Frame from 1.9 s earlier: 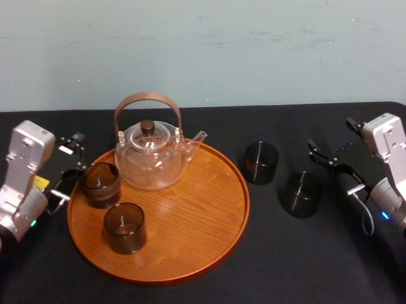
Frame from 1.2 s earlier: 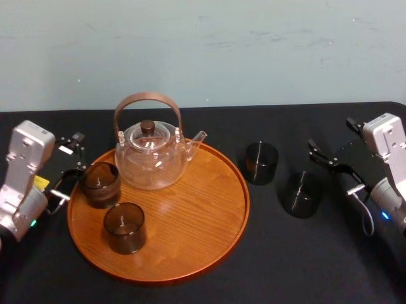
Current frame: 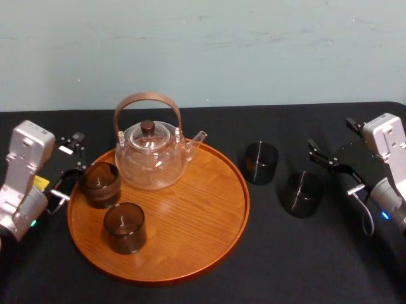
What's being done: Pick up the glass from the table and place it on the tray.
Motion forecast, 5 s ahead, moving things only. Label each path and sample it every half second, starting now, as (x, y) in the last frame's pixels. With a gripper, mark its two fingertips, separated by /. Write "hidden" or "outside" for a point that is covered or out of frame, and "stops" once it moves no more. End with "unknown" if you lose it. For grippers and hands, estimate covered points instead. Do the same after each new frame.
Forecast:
robot's right gripper: (312, 139)/(348, 121) (312, 139)/(348, 121) (312, 139)/(348, 121) (312, 139)/(348, 121) (308, 150)/(343, 130) (299, 182)/(334, 161) (301, 196)/(335, 176) (300, 204)/(333, 187) (297, 202)/(329, 186) (289, 196)/(320, 180) (279, 192)/(308, 176)

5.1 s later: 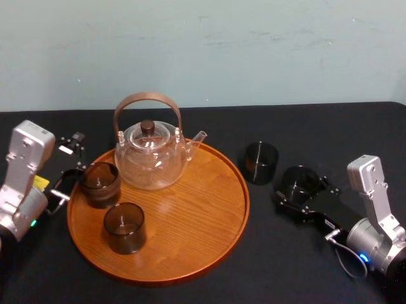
smoky glass cup: (299, 188) (299, 188) (292, 183) (247, 199) (215, 207) (196, 214) (189, 222) (187, 225) stops
robot's right gripper: (279, 192)/(308, 176) (281, 191)/(307, 177) (274, 188)/(300, 171) (227, 207)/(251, 184) (196, 215)/(218, 190) (176, 224)/(198, 197) (171, 232)/(192, 206) (170, 235)/(191, 209) (170, 236)/(193, 207) (173, 229)/(196, 199) (174, 227)/(197, 196)

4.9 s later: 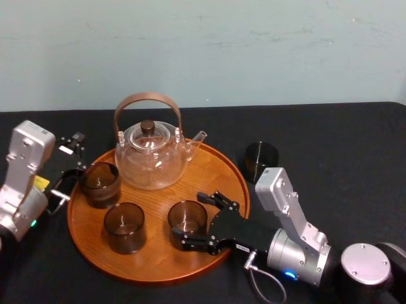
robot's right gripper: (174, 227)/(197, 196) (179, 226)/(203, 194) (191, 220)/(215, 189) (221, 209)/(247, 182) (249, 191)/(278, 169) (257, 174)/(286, 156) (266, 169)/(295, 154) (261, 168)/(289, 153) (252, 166)/(279, 151) (246, 164)/(273, 149) (247, 164)/(273, 149)

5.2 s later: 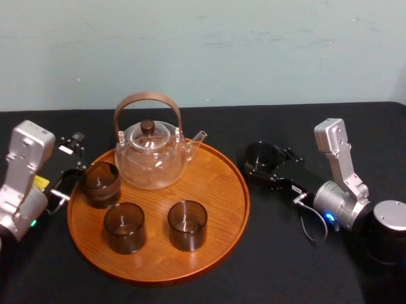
smoky glass cup: (261, 163) (261, 163) (262, 162) (260, 162) (249, 163) (228, 177) (217, 186) (214, 188) (213, 189) stops
robot's right gripper: (247, 163)/(273, 148) (247, 163)/(273, 148) (248, 162)/(272, 148) (248, 160)/(272, 147) (237, 163)/(260, 145) (213, 183)/(234, 161) (204, 192)/(224, 169) (201, 192)/(220, 170) (199, 194)/(219, 172) stops

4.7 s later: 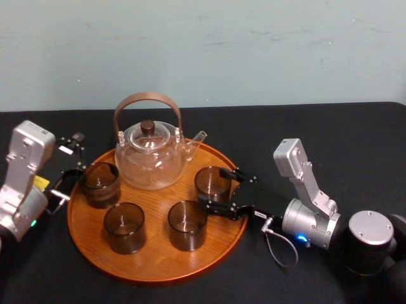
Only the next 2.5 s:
robot's right gripper: (199, 194)/(220, 171) (199, 195)/(221, 170) (206, 183)/(228, 158) (246, 166)/(273, 142) (294, 158)/(326, 140) (292, 159)/(323, 140)

